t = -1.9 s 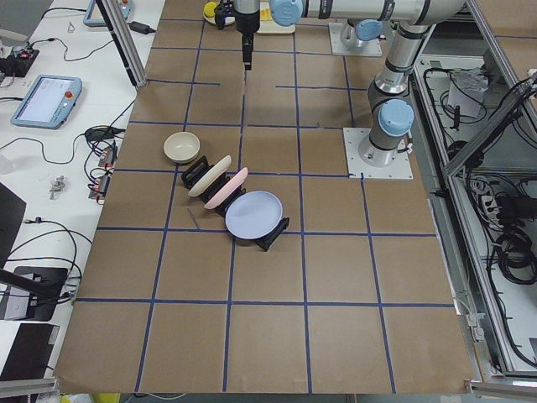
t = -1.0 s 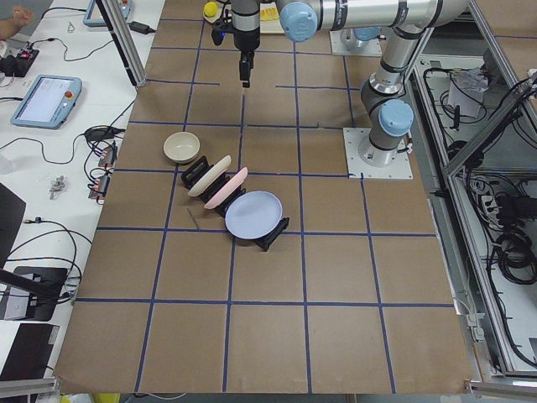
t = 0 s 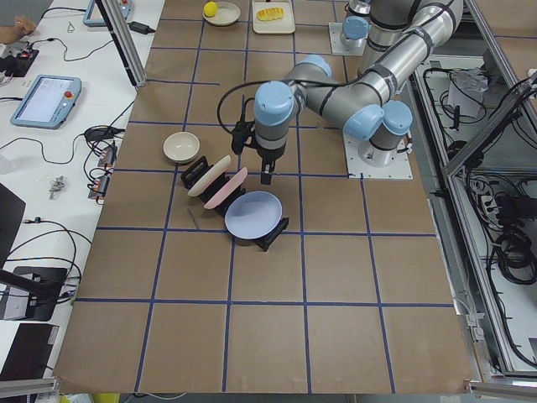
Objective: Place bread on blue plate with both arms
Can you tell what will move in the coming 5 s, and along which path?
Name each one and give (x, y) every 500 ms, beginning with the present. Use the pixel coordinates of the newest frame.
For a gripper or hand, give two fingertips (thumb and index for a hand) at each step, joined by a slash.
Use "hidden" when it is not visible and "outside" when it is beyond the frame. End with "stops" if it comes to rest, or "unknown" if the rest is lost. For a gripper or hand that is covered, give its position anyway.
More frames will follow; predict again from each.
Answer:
blue plate: (253, 215) (253, 215) (253, 215) (253, 215) (253, 215) (253, 215) (253, 215) (264, 213) (280, 186) (278, 150) (269, 113)
left gripper: (265, 184)/(267, 179) (255, 221)/(258, 216) (245, 256)/(249, 250) (238, 251)/(242, 245) (233, 249)/(237, 244) (231, 250)/(235, 246) (230, 252)/(232, 248) (240, 250)/(242, 247) (255, 220)/(257, 217) (253, 179)/(254, 176) (245, 136)/(247, 133)
human hand: (29, 29)/(35, 24) (18, 36)/(22, 32) (8, 43)/(9, 40) (8, 44)/(10, 41) (8, 45)/(10, 41) (7, 45)/(9, 42) (7, 46)/(8, 43) (4, 45)/(6, 42) (2, 44)/(4, 41) (7, 43)/(10, 42) (14, 42)/(18, 44)

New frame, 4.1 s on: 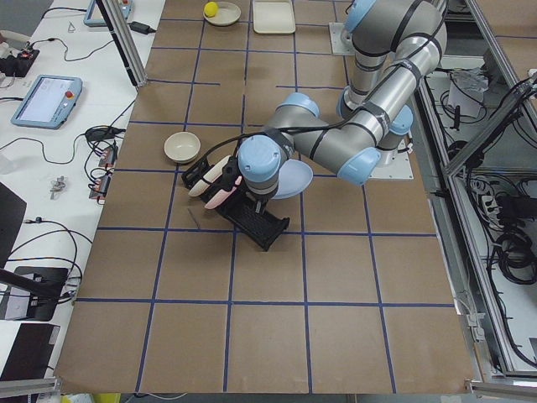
blue plate: (284, 179) (276, 142) (267, 105) (259, 76) (250, 69) (247, 73) (245, 78) stops
yellow bread: hidden hidden hidden hidden (262, 1) (257, 12) (252, 25) (250, 41) (252, 62) (252, 75) (250, 80)
left gripper: (258, 212)/(260, 209) (251, 169)/(252, 166) (243, 126)/(245, 123) (235, 92)/(237, 89) (226, 86)/(228, 84) (222, 88)/(224, 85) (218, 90)/(221, 87) (222, 88)/(226, 84) (238, 79)/(240, 75) (246, 73)/(246, 69) (246, 72)/(246, 67)
right gripper: outside outside outside outside (256, 3)/(255, 0) (252, 13)/(251, 10) (247, 26)/(246, 22) (245, 42)/(244, 38) (247, 64)/(246, 59) (248, 77)/(247, 71) (246, 79)/(245, 73)
human hand: (2, 44)/(3, 41) (8, 43)/(12, 43) (15, 42)/(20, 44) (20, 41)/(27, 45) stops

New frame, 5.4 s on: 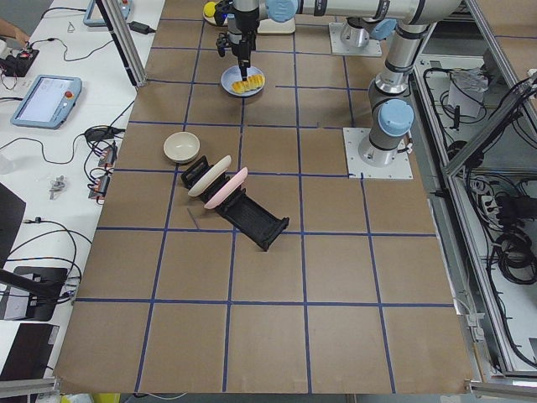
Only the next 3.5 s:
right gripper: (245, 81)/(243, 75) (245, 73)/(243, 68) (244, 66)/(243, 61) (244, 58)/(243, 54) stops

